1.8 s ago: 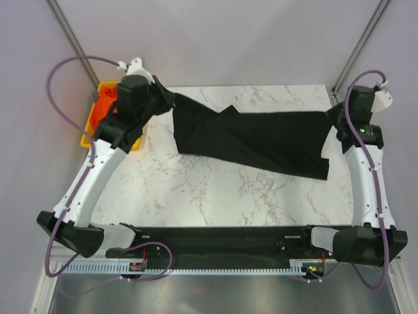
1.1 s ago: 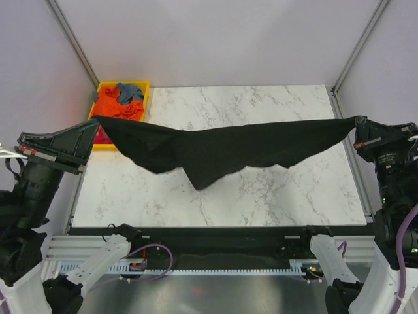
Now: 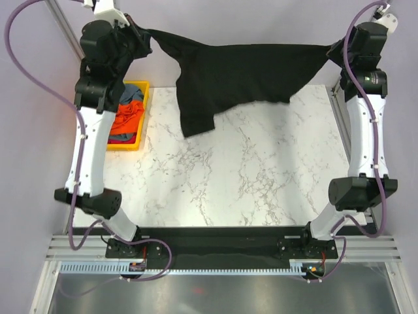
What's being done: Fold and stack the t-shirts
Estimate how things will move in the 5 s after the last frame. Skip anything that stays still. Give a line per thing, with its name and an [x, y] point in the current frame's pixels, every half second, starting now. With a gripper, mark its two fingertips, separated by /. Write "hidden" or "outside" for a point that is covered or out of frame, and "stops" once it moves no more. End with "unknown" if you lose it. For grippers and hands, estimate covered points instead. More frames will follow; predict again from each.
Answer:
black t-shirt: [232, 77] [233, 110] [242, 142] [243, 143] [244, 139] [244, 136] stops
robot's left gripper: [149, 31]/[149, 31] [162, 116]/[162, 116] [177, 172]/[177, 172] [181, 173]/[181, 173] [190, 148]/[190, 148] [187, 138]/[187, 138] [187, 136]/[187, 136] [186, 133]/[187, 133] [173, 151]/[181, 149] [175, 165]/[181, 162] [176, 163]/[176, 163]
robot's right gripper: [336, 45]/[336, 45] [325, 118]/[325, 118] [316, 175]/[316, 175] [320, 173]/[320, 173] [315, 154]/[315, 154] [315, 145]/[315, 145] [312, 139]/[312, 139] [309, 132]/[309, 132] [314, 143]/[318, 145] [313, 149]/[318, 152] [316, 157]/[316, 157]

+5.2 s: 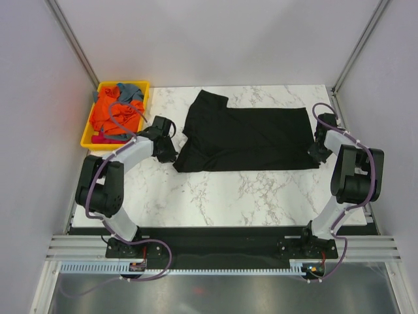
black t-shirt: [246, 137] [247, 137] [248, 137] [249, 136] [251, 135] [252, 133] [252, 133] [251, 135] [248, 144] stops
robot's left gripper: [173, 160]/[174, 160] [176, 122]/[180, 120] [181, 133]/[185, 132] [186, 130]/[186, 130] [182, 114]/[182, 114] [171, 135]/[176, 133] [179, 155]/[184, 153] [181, 158]/[181, 158] [171, 171]/[171, 171] [174, 165]/[179, 163] [177, 172]/[182, 170]
robot's right gripper: [316, 161]/[316, 161] [317, 162]/[317, 162] [318, 162]/[318, 162] [319, 162]/[319, 162] [321, 162]/[321, 162] [322, 162]/[322, 162] [321, 162]/[321, 162] [321, 162]/[321, 162] [320, 175]/[320, 175] [307, 152]/[311, 154] [225, 152]/[231, 148]

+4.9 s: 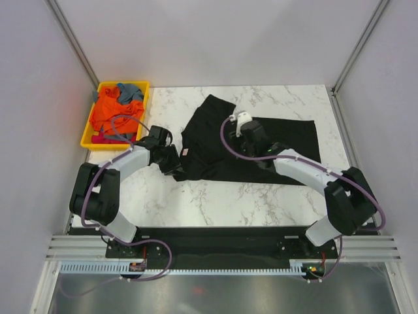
robot's left gripper: [179, 173]/[184, 170] [169, 168]/[173, 165] [167, 169]/[171, 166] [169, 171]/[173, 168] [169, 174]/[173, 171] [169, 174]/[173, 171] [165, 174]/[170, 171] [184, 171]/[188, 169] [180, 173]/[184, 171] [176, 172]/[181, 169] [192, 145]/[197, 143]
robot's right gripper: [234, 148]/[240, 146] [208, 165]/[213, 158] [210, 162]/[212, 158] [214, 151]/[214, 151] [222, 146]/[222, 146] [225, 146]/[225, 146] [228, 146]/[229, 146] [260, 143]/[264, 143] [300, 166]/[303, 167] [304, 162]/[307, 164] [305, 169]/[309, 171]

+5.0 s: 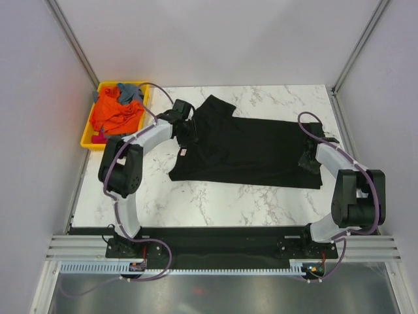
robot's left gripper: [192, 145]/[198, 144] [197, 139]/[203, 138] [202, 140]/[202, 140] [198, 138]/[198, 138] [193, 132]/[198, 130] [188, 143]/[190, 143] [179, 161]/[181, 160] [178, 112]/[187, 108] [183, 108]/[192, 105] [191, 109]/[199, 107] [198, 110]/[198, 110]
robot's right gripper: [306, 170]/[309, 172] [310, 177]/[314, 179] [313, 181]/[317, 183] [314, 181]/[319, 184] [316, 179]/[321, 182] [304, 161]/[313, 166] [301, 147]/[312, 153] [303, 128]/[314, 132] [302, 116]/[313, 119] [304, 119]/[314, 121] [306, 119]/[312, 121]

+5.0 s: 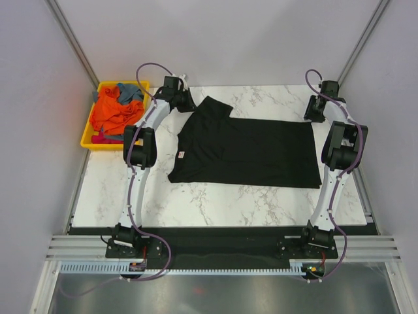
black t-shirt: [244, 149] [244, 149] [244, 149] [244, 149] [245, 152] [245, 157] [245, 160] stops
robot's left gripper: [198, 110]/[198, 110] [199, 109]/[199, 109] [201, 108]/[201, 108] [200, 110]/[200, 110] [196, 109]/[196, 109] [190, 126]/[190, 126] [187, 142]/[187, 142] [185, 147]/[185, 147] [179, 140]/[184, 139] [186, 139]/[192, 138] [190, 136]/[196, 135]
robot's right gripper: [306, 119]/[312, 121] [305, 119]/[312, 121] [307, 121]/[312, 122] [310, 122]/[310, 122] [312, 125]/[312, 125] [318, 137]/[318, 137] [318, 148]/[318, 148] [318, 152]/[318, 152] [310, 147]/[314, 149] [241, 143]/[246, 144] [236, 138]/[242, 139]

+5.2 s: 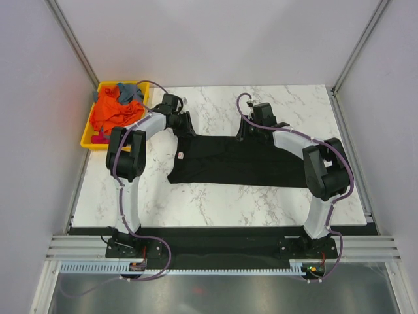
robot's left gripper: [192, 137]/[196, 136] [196, 134]/[196, 134] [196, 134]/[197, 134] [197, 134]/[198, 134] [197, 134]/[199, 133] [198, 133]/[201, 133] [193, 133]/[196, 133] [194, 138]/[194, 138] [196, 135]/[196, 135] [195, 143]/[195, 143] [198, 168]/[198, 168]
robot's right gripper: [237, 138]/[242, 138] [239, 136]/[244, 136] [240, 136]/[246, 136] [241, 135]/[246, 135] [241, 137]/[247, 137] [241, 137]/[247, 137] [242, 137]/[247, 137] [242, 137]/[248, 137] [242, 137]/[248, 137] [242, 138]/[247, 138] [243, 145]/[248, 145]

